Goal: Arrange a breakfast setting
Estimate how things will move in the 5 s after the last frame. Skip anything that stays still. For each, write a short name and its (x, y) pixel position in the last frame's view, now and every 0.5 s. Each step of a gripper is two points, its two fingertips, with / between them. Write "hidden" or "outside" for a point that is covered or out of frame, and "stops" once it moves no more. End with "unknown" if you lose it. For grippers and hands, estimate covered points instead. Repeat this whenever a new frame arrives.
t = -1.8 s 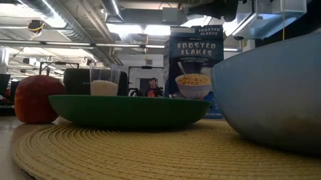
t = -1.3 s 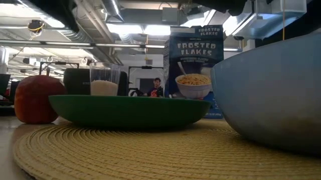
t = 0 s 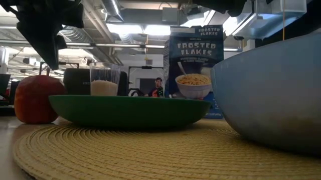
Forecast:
red apple: (40, 100) (40, 100) (40, 100) (40, 100) (41, 99) (41, 98) (60, 82) (79, 65) (98, 57) (118, 84) (120, 84)
robot's left gripper: (57, 69)/(56, 68) (35, 69)/(34, 68) (42, 66)/(42, 65) (49, 65)/(43, 60) (56, 80)/(41, 72) (50, 97)/(40, 91) (50, 104)/(41, 98) (59, 81)/(52, 74) (107, 68)/(103, 56) (121, 93)/(119, 85) (123, 93)/(121, 84)
robot's right gripper: outside outside outside outside outside stops

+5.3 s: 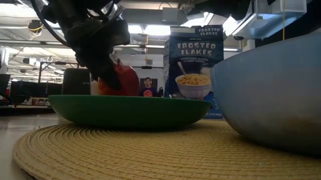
robot's left gripper: (121, 95)/(118, 88) (119, 96)/(116, 90) (120, 95)/(117, 90) (122, 93)/(119, 86) (132, 71)/(130, 61) outside outside outside outside stops
robot's right gripper: (194, 1)/outside (194, 1)/outside (194, 1)/outside (194, 1)/outside (194, 1)/outside (194, 1)/outside (194, 1)/outside outside (215, 33)/(216, 29) (239, 29)/(241, 35) (242, 48)/(250, 51)

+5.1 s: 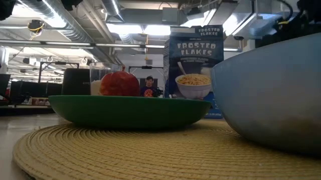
robot's right gripper: (244, 57)/(254, 60) (245, 63)/(256, 71) (242, 69)/(252, 77) (242, 69)/(246, 73) (243, 70)/(247, 72) (243, 71)/(248, 72) (241, 72)/(245, 74) (234, 76)/(236, 78) (230, 71)/(230, 74) (231, 76)/(231, 77) (231, 75)/(231, 76)

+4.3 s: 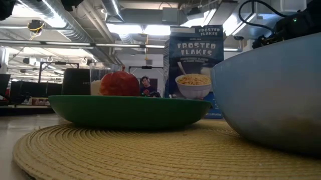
gold spoon: hidden hidden hidden hidden hidden (247, 43) (224, 31) (198, 29) (187, 9) (134, 8) (115, 20)
robot's right gripper: (231, 76)/(232, 77) (231, 76)/(231, 76) (231, 75)/(231, 75) (234, 70)/(235, 70) (241, 53)/(241, 53) (242, 16)/(242, 17) outside outside outside outside outside

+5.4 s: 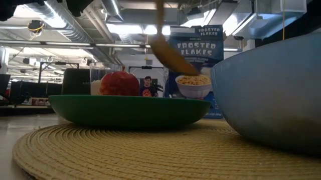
gold spoon: (166, 36) (194, 57) (223, 70) (245, 85) (244, 109) (219, 136) (204, 147) stops
robot's right gripper: outside outside (143, 50)/(143, 50) (186, 97)/(186, 97) (195, 156)/(195, 156) (196, 155)/(181, 148) (166, 38)/(131, 24) outside outside outside outside

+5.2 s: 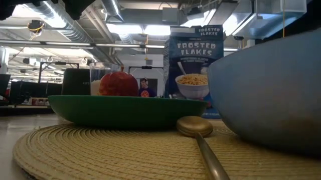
robot's left gripper: outside outside outside outside outside outside (97, 2)/outside (87, 22)/outside (87, 41)/(69, 18) (86, 56)/(72, 31) (86, 56)/(72, 31)
robot's right gripper: outside outside outside outside outside outside outside outside (255, 19)/(254, 20) (249, 52)/(247, 52) (249, 52)/(247, 52)

